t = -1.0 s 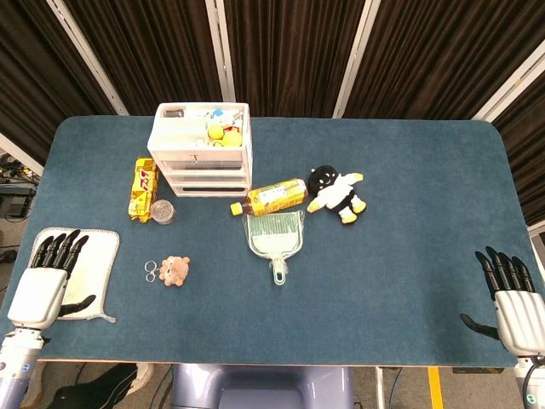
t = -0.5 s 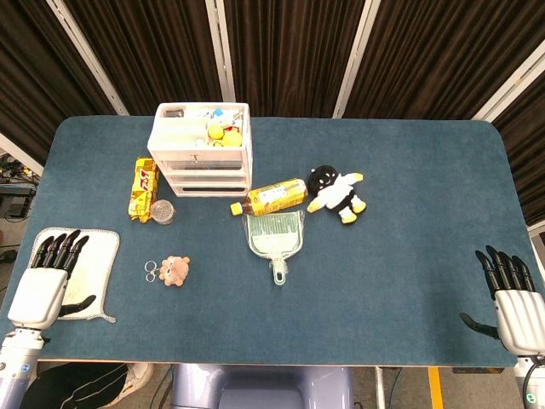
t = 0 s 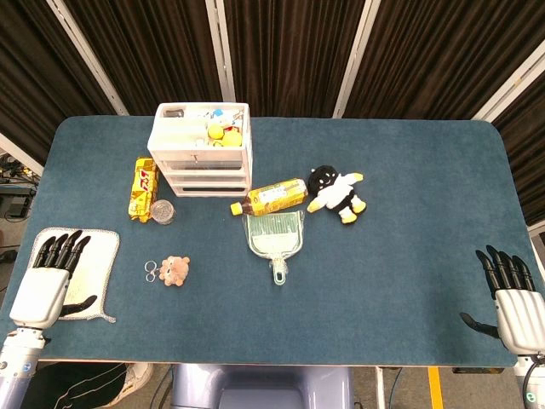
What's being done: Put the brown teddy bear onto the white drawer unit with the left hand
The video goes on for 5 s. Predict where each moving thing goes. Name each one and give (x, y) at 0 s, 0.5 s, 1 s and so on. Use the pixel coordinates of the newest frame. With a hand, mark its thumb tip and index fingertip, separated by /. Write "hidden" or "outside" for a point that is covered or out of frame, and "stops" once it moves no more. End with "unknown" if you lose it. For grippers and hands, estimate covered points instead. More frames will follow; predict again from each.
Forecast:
brown teddy bear keychain: (173, 270) (173, 270) (173, 270) (173, 270) (173, 270) (173, 270) (173, 270) (173, 270) (169, 270) (167, 268) (186, 213)
left robot hand: (96, 297)/(89, 237) (102, 294)/(97, 233) (119, 278)/(115, 254) (133, 273)/(130, 264) (142, 274)/(140, 265) (148, 277)/(147, 267) (150, 274)/(147, 266) (153, 273)/(153, 265) (152, 273)/(151, 268) (156, 254)/(154, 248) (179, 207)/(181, 201)

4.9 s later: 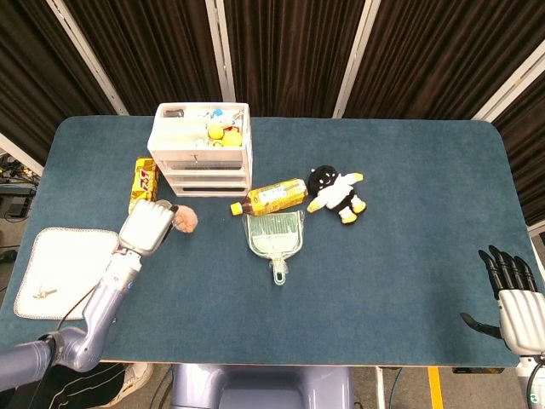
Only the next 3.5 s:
brown teddy bear keychain: (183, 219) (198, 191) (208, 191) (204, 187) stops
left robot hand: (175, 213)/(177, 207) (193, 183)/(197, 177) (206, 173)/(211, 166) (204, 168)/(210, 161) (202, 166)/(207, 160) (202, 167)/(210, 159) (200, 171)/(210, 159) (165, 209)/(169, 174)

